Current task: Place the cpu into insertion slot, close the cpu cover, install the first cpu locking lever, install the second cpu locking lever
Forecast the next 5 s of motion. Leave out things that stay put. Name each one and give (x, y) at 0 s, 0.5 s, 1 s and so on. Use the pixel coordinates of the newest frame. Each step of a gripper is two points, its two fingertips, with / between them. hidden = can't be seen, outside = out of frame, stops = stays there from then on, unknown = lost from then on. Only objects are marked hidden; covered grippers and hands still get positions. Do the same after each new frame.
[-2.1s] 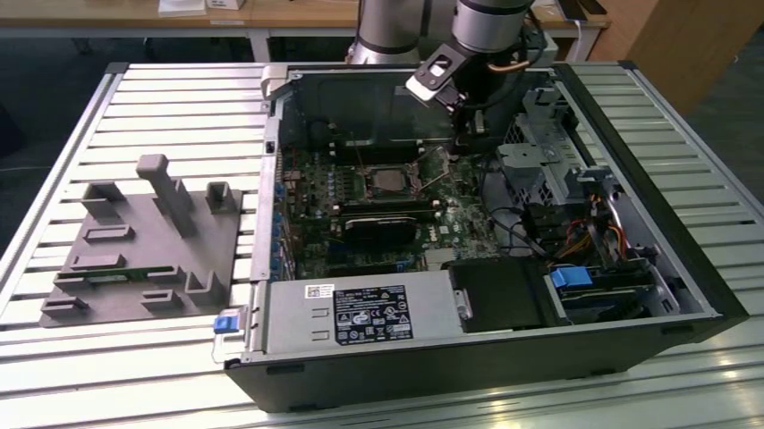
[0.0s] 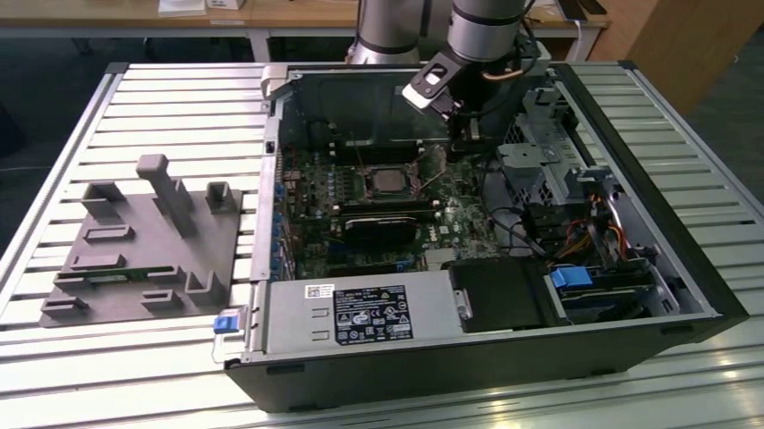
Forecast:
metal cpu locking lever: (434, 179) (432, 177) (429, 176) (427, 175) (424, 174) (422, 173) (419, 172) (417, 172) (415, 172) stops
gripper: (451, 165)/(451, 165) (445, 165)/(445, 165) (440, 165)/(440, 165) (434, 166)/(434, 165) (431, 166)/(430, 166) (427, 166)/(426, 166) (423, 166)/(423, 166) (420, 167)/(420, 166) (418, 168)/(418, 168) (414, 172)/(414, 172) (406, 174)/(406, 174)

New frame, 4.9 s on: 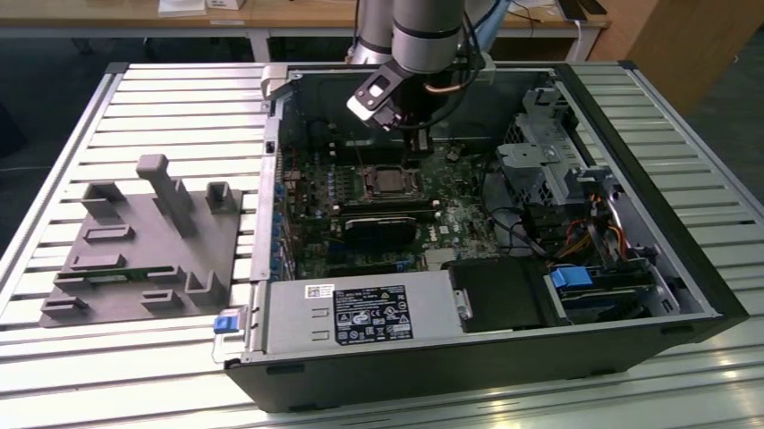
metal cpu locking lever: (411, 174) (408, 175) (406, 177) (403, 179) (401, 181) (399, 184) (398, 187) stops
gripper: (408, 174)/(408, 174) (404, 174)/(404, 174) (403, 175)/(403, 175) (398, 177)/(398, 176) (394, 178)/(394, 178) (387, 180)/(387, 180) (380, 182)/(380, 181) stops

